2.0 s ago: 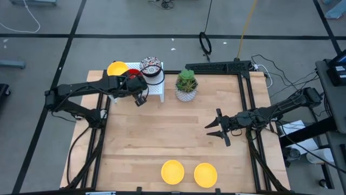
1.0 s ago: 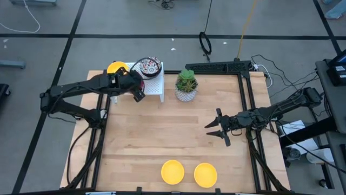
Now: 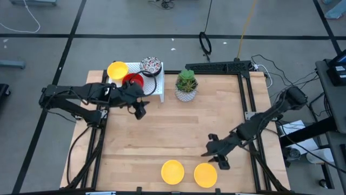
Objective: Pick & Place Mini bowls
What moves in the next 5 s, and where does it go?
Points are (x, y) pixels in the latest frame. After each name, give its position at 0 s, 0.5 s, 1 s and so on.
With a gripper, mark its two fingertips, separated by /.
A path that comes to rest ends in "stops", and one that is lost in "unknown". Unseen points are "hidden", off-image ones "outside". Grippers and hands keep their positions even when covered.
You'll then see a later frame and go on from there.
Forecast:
yellow mini bowl: (205, 175) (206, 174) (206, 172) (206, 171) (194, 157) (181, 144) (169, 130) stops
robot's left gripper: (147, 95)/(150, 101) (147, 99)/(150, 106) (147, 101)/(150, 108) (147, 101)/(150, 108) (147, 101)/(150, 108) (147, 102)/(150, 109) (147, 102)/(150, 108) (147, 102)/(150, 108) (149, 109)/(153, 115) (159, 116)/(162, 122) (163, 119)/(166, 124)
robot's right gripper: (208, 162)/(207, 156) (203, 167)/(202, 162) (203, 167)/(202, 162) (201, 162)/(201, 162) (188, 136)/(188, 136) (172, 124)/(172, 124) (166, 121)/(166, 121) (167, 122)/(167, 118) (185, 122)/(184, 116) (204, 125)/(203, 119) (207, 126)/(207, 121)

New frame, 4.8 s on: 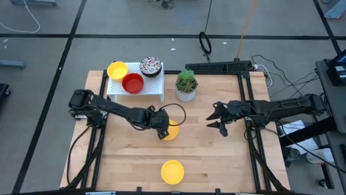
yellow mini bowl: (168, 129) (168, 129) (168, 134) (163, 110) (141, 76) (125, 62) (122, 61) (120, 62) (118, 66) (118, 69) (119, 69)
robot's left gripper: (163, 118)/(166, 124) (163, 120)/(166, 125) (165, 127)/(165, 127) (164, 108)/(164, 108) (139, 68)/(139, 68) (115, 59)/(116, 59) (115, 59)/(115, 59) (111, 62)/(112, 62) (107, 66)/(108, 66) (107, 68)/(108, 67) (109, 69)/(110, 68)

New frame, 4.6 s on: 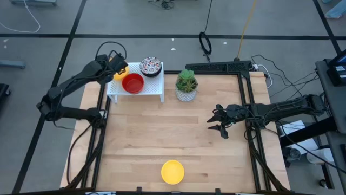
yellow mini bowl: (172, 172) (172, 172) (172, 172) (172, 172) (172, 172) (172, 172) (172, 171) (171, 167) (175, 148) (169, 114) (147, 92)
robot's left gripper: (107, 68)/(108, 68) (108, 68)/(110, 68) (130, 69)/(131, 69) (163, 119)/(163, 120) (167, 152)/(167, 155) (164, 160)/(167, 165) (164, 159)/(167, 163) (166, 160)/(166, 160) (174, 146)/(174, 146) (164, 93)/(164, 93) (130, 60)/(130, 60)

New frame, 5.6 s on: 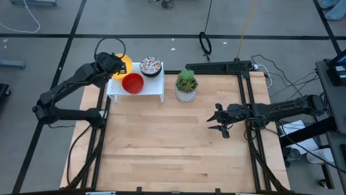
robot's left gripper: (112, 64)/(112, 64) (107, 65)/(108, 65) (108, 66)/(109, 66) (109, 67)/(111, 67) (107, 68)/(114, 67) (107, 72)/(113, 72) (103, 75)/(108, 76) (103, 76)/(108, 79) (117, 79)/(121, 82) (138, 90)/(140, 96) (132, 91)/(136, 96)
robot's right gripper: (208, 128)/(207, 122) (208, 127)/(207, 121) (208, 127)/(207, 121) (208, 127)/(207, 121) (208, 125)/(207, 120) (213, 119)/(212, 113) (219, 116)/(218, 109) (216, 118)/(216, 112) (216, 118)/(215, 112) (214, 113)/(215, 107) (214, 111)/(215, 106)

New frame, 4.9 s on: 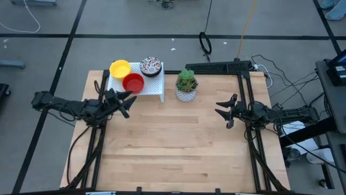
robot's left gripper: (134, 91)/(137, 96) (135, 99)/(139, 104) (136, 99)/(139, 102) (133, 89)/(136, 93) (139, 97)/(140, 102) (139, 97)/(140, 102) (131, 92)/(131, 97) (125, 89)/(125, 94) stops

